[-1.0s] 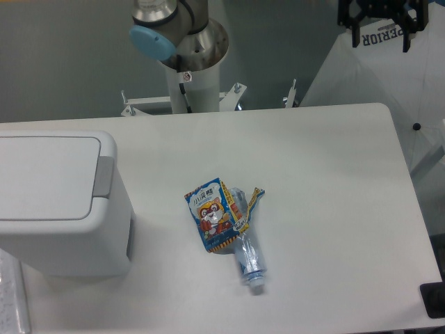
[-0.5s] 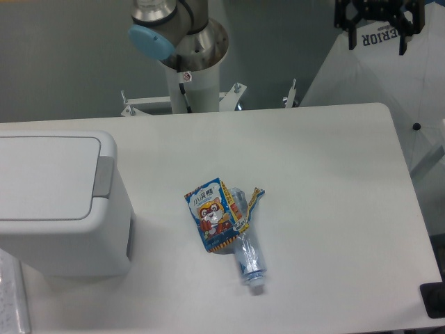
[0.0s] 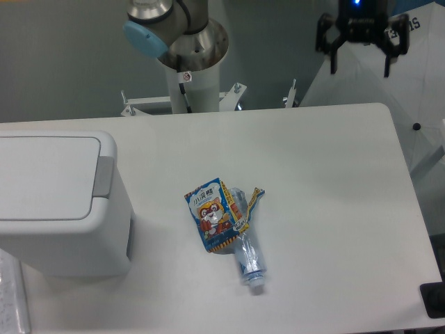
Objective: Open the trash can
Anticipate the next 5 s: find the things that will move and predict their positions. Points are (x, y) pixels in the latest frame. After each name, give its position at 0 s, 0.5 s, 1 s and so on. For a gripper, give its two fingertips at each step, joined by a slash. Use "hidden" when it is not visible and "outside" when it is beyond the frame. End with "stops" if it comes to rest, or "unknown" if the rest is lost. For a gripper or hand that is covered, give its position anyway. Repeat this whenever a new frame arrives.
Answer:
gripper: (386, 71)/(336, 70) (354, 117)/(302, 115) (296, 133)/(245, 133) (250, 169)/(198, 167) (215, 189)/(162, 186) (186, 183)/(133, 179) (173, 182)/(120, 176) (171, 183)/(119, 177) (168, 185)/(116, 179) (168, 186)/(116, 180) (164, 187)/(112, 181)

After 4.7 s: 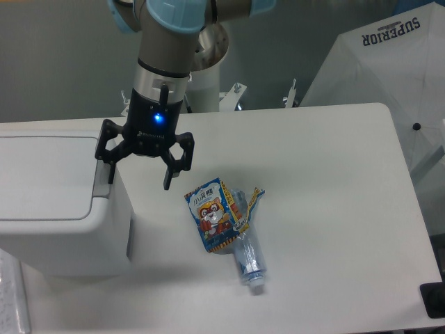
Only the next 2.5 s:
gripper: (164, 187)/(112, 181) (164, 187)/(112, 182) (164, 188)/(113, 183) (194, 181)/(136, 176) (289, 161)/(235, 168) (323, 136)/(271, 138)

